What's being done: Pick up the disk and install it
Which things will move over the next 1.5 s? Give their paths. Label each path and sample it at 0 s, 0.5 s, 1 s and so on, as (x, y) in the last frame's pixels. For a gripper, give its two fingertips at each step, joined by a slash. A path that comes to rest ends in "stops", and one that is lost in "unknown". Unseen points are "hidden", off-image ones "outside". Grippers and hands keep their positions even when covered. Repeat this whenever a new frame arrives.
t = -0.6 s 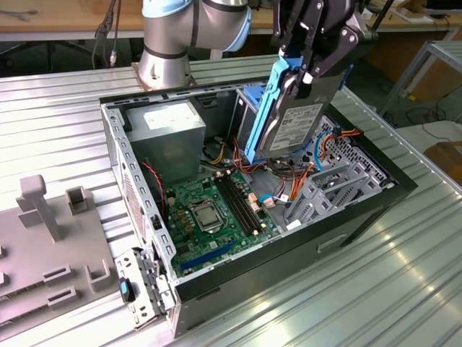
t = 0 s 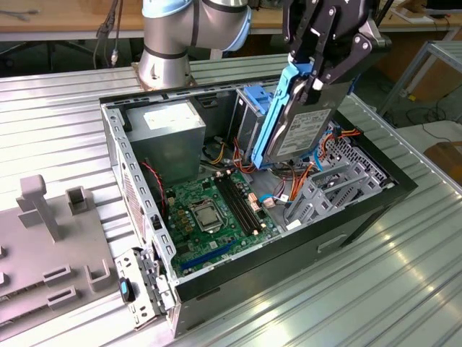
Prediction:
hard disk in blue caddy: (305, 114) (308, 113) (315, 112) (323, 111)
gripper: (296, 87)/(309, 100) (298, 87)/(311, 100) (307, 85)/(320, 98) (315, 85)/(328, 98)

